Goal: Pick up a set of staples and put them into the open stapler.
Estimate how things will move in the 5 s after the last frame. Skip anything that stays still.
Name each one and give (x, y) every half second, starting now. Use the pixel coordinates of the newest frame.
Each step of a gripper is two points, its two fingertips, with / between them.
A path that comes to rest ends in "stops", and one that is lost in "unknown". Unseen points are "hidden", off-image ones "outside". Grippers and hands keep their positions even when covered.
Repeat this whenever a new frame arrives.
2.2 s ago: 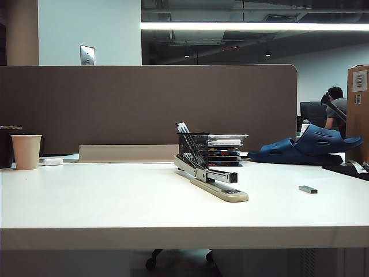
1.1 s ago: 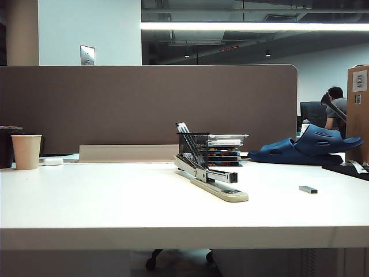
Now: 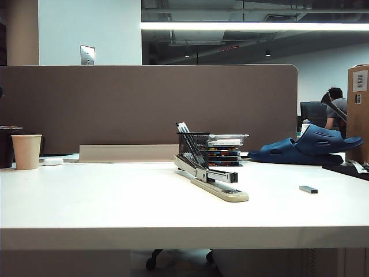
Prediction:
strip of metal staples: (308, 189) (308, 189) (308, 189) (308, 189) (308, 189) (308, 189) (309, 189) (309, 189) (304, 188) (271, 172) (235, 163)
robot's right gripper: outside outside outside (331, 124)/(344, 128) (300, 155)/(316, 160) (304, 180)/(320, 184) (301, 185)/(317, 188) (303, 191)/(317, 192) (306, 192)/(311, 192) (273, 168)/(277, 170) (218, 152)/(221, 154)

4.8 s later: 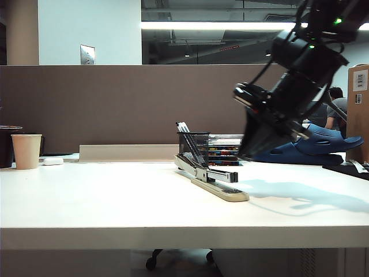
strip of metal staples: (244, 158) (224, 169) (222, 172) stops
robot's right gripper: (241, 158)/(244, 159) (215, 168)/(219, 170) (218, 171)/(222, 173) (222, 173)/(230, 176) (222, 157)/(225, 158) (236, 132)/(236, 132) (277, 58)/(277, 58) (345, 5)/(345, 5) outside outside outside

